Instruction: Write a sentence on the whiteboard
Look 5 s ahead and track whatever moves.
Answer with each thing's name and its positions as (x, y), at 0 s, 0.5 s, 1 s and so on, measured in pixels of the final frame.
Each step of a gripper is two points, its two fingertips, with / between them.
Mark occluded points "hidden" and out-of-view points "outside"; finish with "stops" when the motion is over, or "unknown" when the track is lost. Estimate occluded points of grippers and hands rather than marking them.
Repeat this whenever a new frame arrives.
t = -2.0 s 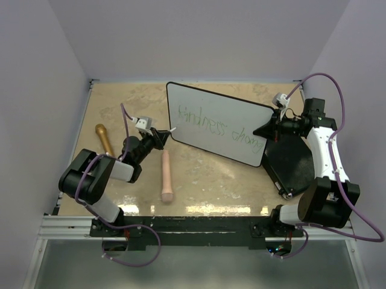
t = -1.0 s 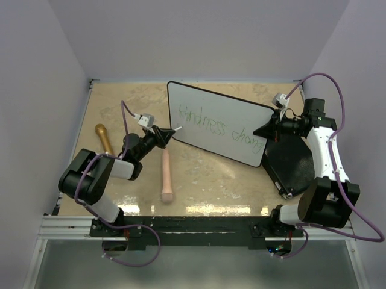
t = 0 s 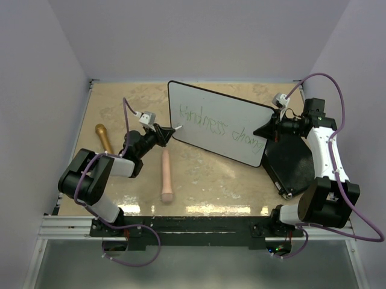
white marker: (174, 129) (174, 129) (173, 128) (170, 129) (169, 136) (176, 146) (178, 151) (182, 155) (181, 152) (169, 145) (176, 150)
robot's left gripper: (173, 129)/(174, 129) (173, 128)/(174, 129) (171, 127)/(173, 127) (169, 129)/(170, 129) (165, 136)/(167, 137) (174, 147)/(175, 148) (177, 150)/(178, 151) (181, 154)/(183, 155) (178, 149)/(179, 150) (166, 144)/(167, 144) (176, 149)/(177, 150)

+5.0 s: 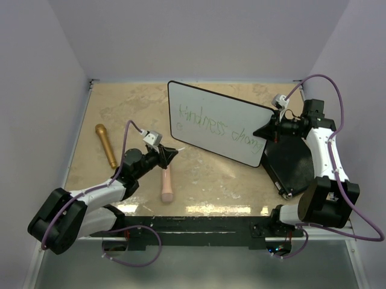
white marker: (177, 151) (177, 152) (177, 151) (173, 149) (169, 142) (173, 135) (175, 135) (176, 135) (178, 133) stops
robot's left gripper: (176, 150)/(177, 150) (176, 151)/(178, 152) (176, 151)/(177, 151) (171, 149)/(172, 150) (169, 139)/(171, 140) (173, 134)/(174, 135) (176, 134)/(177, 135) (176, 134)/(177, 134) (178, 135)/(179, 136) (180, 131)/(181, 131) (180, 131)/(181, 131)

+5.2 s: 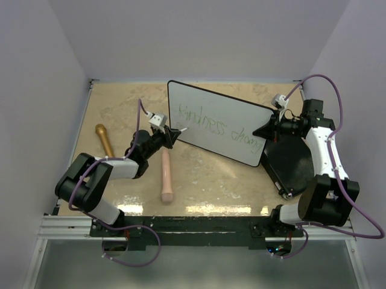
white marker: (179, 131) (177, 130) (177, 131) (179, 134) (180, 135) (177, 132) (173, 133) (177, 141) (184, 150) (185, 149) (183, 146)
robot's left gripper: (179, 130)/(180, 131) (177, 129)/(178, 129) (177, 130)/(178, 130) (179, 131)/(180, 132) (180, 134)/(181, 135) (176, 132)/(178, 132) (171, 132)/(173, 133) (177, 144)/(178, 144) (184, 152)/(185, 153) (184, 149)/(185, 149) (180, 145)/(182, 146)

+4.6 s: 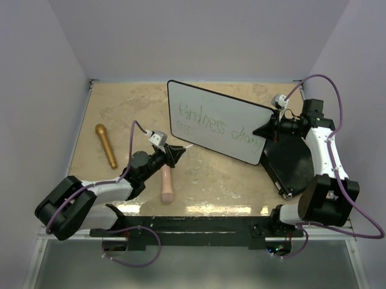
white marker: (185, 148) (183, 146) (183, 146) (184, 144) (184, 142) (182, 143) (187, 137) (190, 135) (190, 136) (190, 138) (191, 141)
robot's left gripper: (183, 147)/(185, 148) (181, 145)/(182, 146) (182, 146)/(183, 147) (184, 144)/(185, 145) (183, 143)/(184, 144) (181, 143)/(182, 144) (187, 134)/(189, 135) (189, 135)/(190, 136) (189, 134)/(191, 135) (190, 137)/(191, 138) (190, 140)/(191, 141)

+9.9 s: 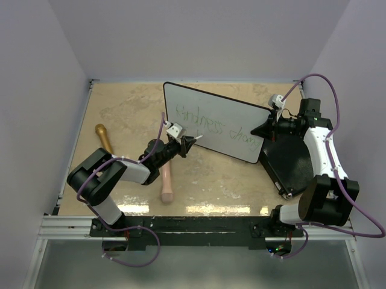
white marker: (195, 139) (194, 143) (196, 142) (194, 142) (194, 143) (197, 141) (198, 141) (198, 144) (201, 137) (201, 140) (200, 146)
robot's left gripper: (194, 138)/(195, 139) (193, 141)/(194, 142) (195, 141)/(196, 142) (193, 137)/(195, 138) (192, 145)/(193, 146) (197, 138)/(198, 139) (198, 140)/(199, 141) (198, 142)/(199, 143) (201, 137)/(202, 138) (199, 141)/(200, 142) (199, 145)/(200, 146)

